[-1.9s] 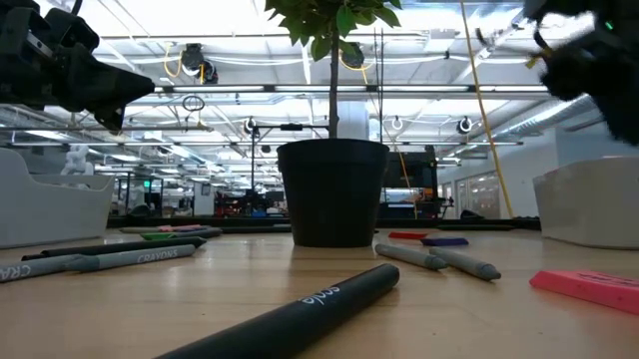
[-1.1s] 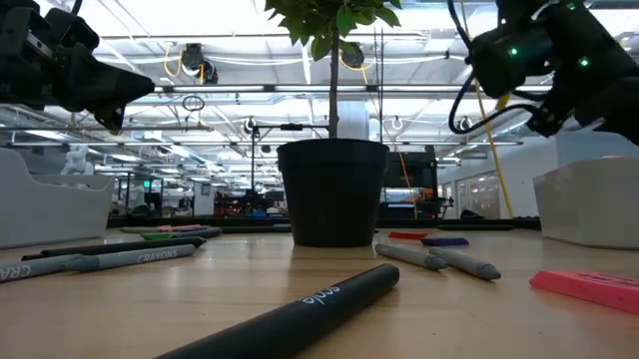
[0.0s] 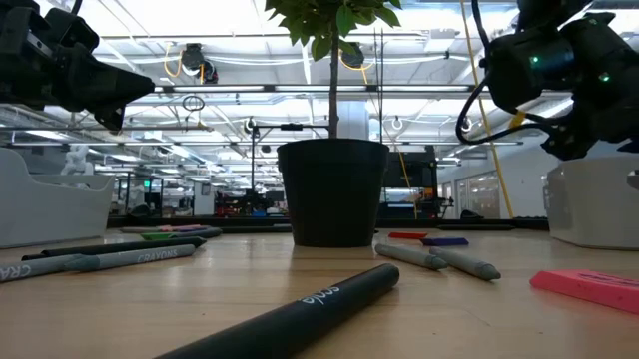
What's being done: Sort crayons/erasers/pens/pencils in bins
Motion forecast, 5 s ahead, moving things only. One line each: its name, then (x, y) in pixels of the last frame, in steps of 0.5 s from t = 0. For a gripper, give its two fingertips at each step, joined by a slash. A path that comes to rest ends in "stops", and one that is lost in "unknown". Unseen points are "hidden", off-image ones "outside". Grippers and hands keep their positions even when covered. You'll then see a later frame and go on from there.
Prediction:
beige plastic bin: (612, 203) (610, 203) (608, 203) (605, 202) (578, 203) (573, 203) stops
black pen: (476, 227) (476, 227) (476, 227) (476, 227) (476, 227) (476, 227) (476, 227) (476, 227) (476, 227) (476, 227) (465, 216)
robot's left gripper: (154, 87)/(151, 84) (154, 87)/(151, 84) (154, 87)/(151, 84) (154, 87)/(151, 84) (154, 87)/(151, 84) (154, 87)/(151, 84) (154, 87)/(151, 84) (154, 65)/(151, 61) (158, 56)/(156, 53) (186, 74)/(186, 72) (211, 89)/(211, 87)
robot's right gripper: outside outside outside (584, 194)/(607, 190) (500, 190)/(514, 191) (476, 162)/(483, 162) (454, 214)/(457, 213) (450, 214)/(451, 213) (471, 227)/(466, 224) (467, 233)/(460, 231) (457, 238)/(456, 237)

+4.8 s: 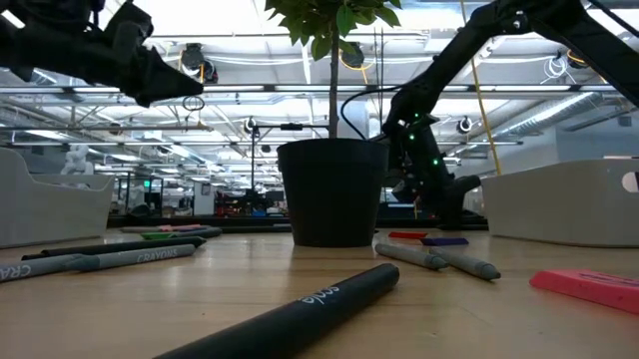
black pen: (476, 227) (449, 199) (419, 131) (398, 54) hidden hidden hidden hidden hidden (158, 22) (91, 79)
robot's left gripper: (206, 89)/(206, 87) (212, 87)/(212, 85) (218, 16)/(222, 1) outside outside outside outside outside outside (209, 2)/outside (70, 106)/(77, 107)
robot's right gripper: (461, 237)/(457, 236) (444, 227)/(443, 227) (408, 124)/(407, 124) outside outside outside outside outside outside outside outside

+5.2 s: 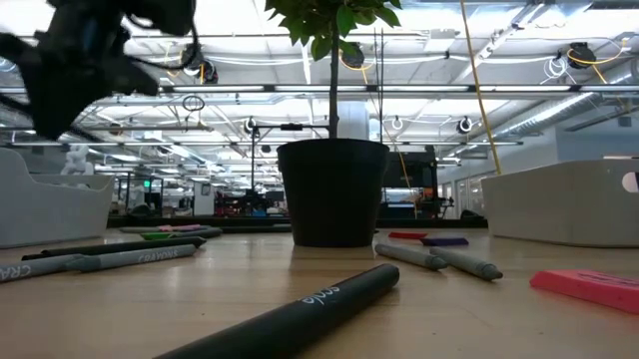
black pen: (195, 234) (195, 234) (195, 234) (195, 234) (195, 234) (195, 234) (190, 230) (183, 177) (170, 205) (157, 234) (152, 245)
black pen: (118, 248) (118, 248) (118, 248) (118, 248) (118, 248) (118, 248) (118, 248) (118, 248) (127, 249) (135, 249) (139, 249)
robot's left gripper: (35, 137)/(41, 138) outside/(1, 214) outside (151, 128)/(183, 120) (198, 219)/(227, 218) (200, 248)/(219, 248) (204, 237)/(209, 237) (194, 175)/(198, 175) (46, 105)/(46, 105) (165, 122)/(166, 122) (186, 185)/(201, 178)

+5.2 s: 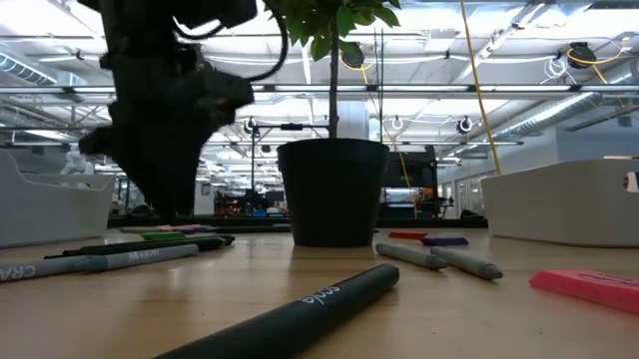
black pen: (152, 245) (153, 245) (145, 242) (143, 226) (143, 200) hidden hidden hidden hidden hidden hidden
robot's left gripper: (172, 220)/(187, 216) (179, 242)/(192, 242) (152, 261)/(166, 263) (152, 263)/(156, 264) (140, 156)/(143, 155) (49, 140)/(52, 141) (42, 194)/(47, 196) (37, 149)/(53, 147) (147, 55)/(154, 32) (157, 163)/(167, 154) (206, 220)/(224, 215)

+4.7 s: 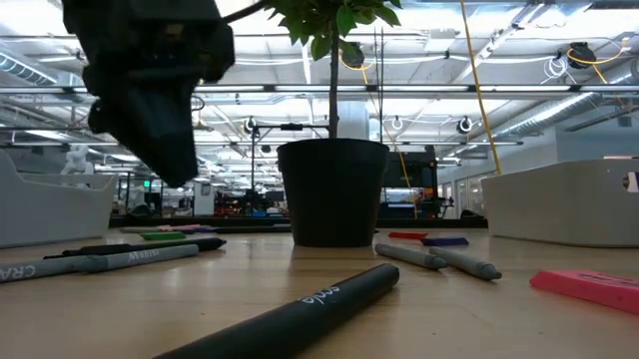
black pen: (139, 249) (139, 249) (123, 248) (118, 247) (54, 158) (15, 105) hidden hidden hidden hidden hidden
robot's left gripper: (187, 187)/(197, 179) (203, 234)/(222, 230) (166, 264)/(182, 264) (171, 256)/(177, 256) (116, 129)/(120, 128) (67, 150)/(71, 151) (29, 189)/(42, 191) (174, 122)/(192, 110) (235, 182)/(241, 178) (241, 231)/(248, 233) (241, 239)/(242, 239)

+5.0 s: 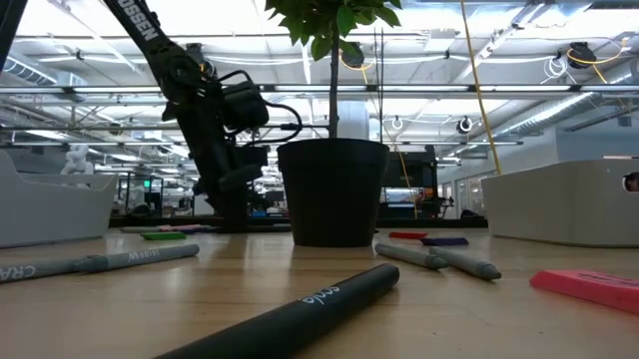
black pen: (256, 229) (203, 163) (162, 110) hidden hidden hidden hidden hidden hidden hidden hidden
robot's left gripper: (241, 239)/(242, 239) (224, 190)/(225, 190) (107, 101)/(108, 99) (20, 135)/(24, 135) outside/(3, 188) outside (55, 43)/(87, 26) outside outside outside outside

